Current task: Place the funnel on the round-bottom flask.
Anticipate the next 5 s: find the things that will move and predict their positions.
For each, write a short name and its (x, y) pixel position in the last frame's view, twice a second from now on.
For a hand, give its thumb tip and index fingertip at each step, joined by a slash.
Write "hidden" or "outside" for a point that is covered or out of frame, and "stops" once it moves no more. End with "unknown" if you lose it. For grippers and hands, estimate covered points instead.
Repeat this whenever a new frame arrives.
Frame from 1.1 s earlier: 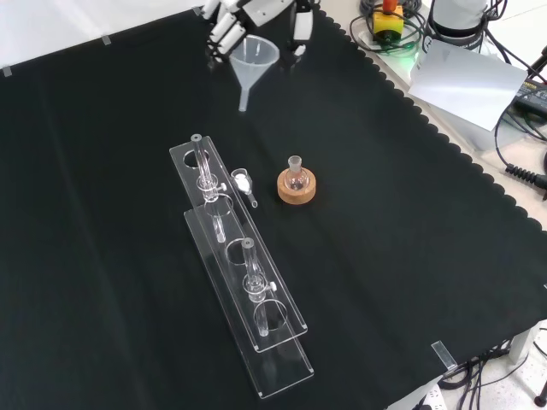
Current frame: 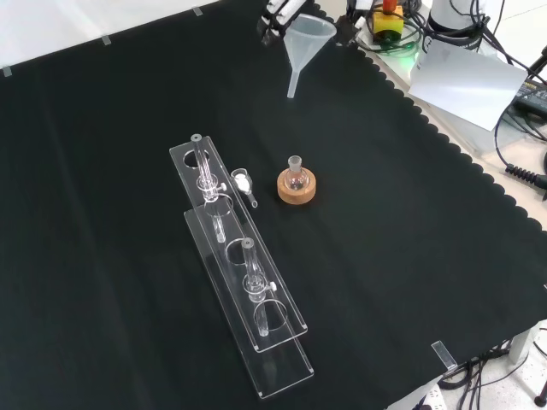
translucent plastic funnel: (306, 44) (293, 56) (295, 85) (303, 104) (310, 120) (310, 125) (306, 125) (302, 123) (300, 125) stops
white five-fingered robot hand: (341, 44)/(285, 30) (331, 61)/(273, 50) (331, 91)/(276, 83) (338, 107)/(284, 102) (345, 121)/(290, 119) (344, 125)/(290, 124) (340, 126)/(286, 124) (335, 124)/(282, 122) (333, 127)/(280, 124) stops

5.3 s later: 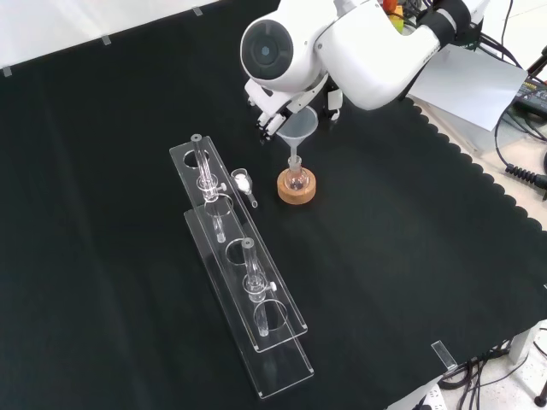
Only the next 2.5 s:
translucent plastic funnel: (297, 127) (297, 130) (297, 133) (296, 136) (294, 139) (292, 142)

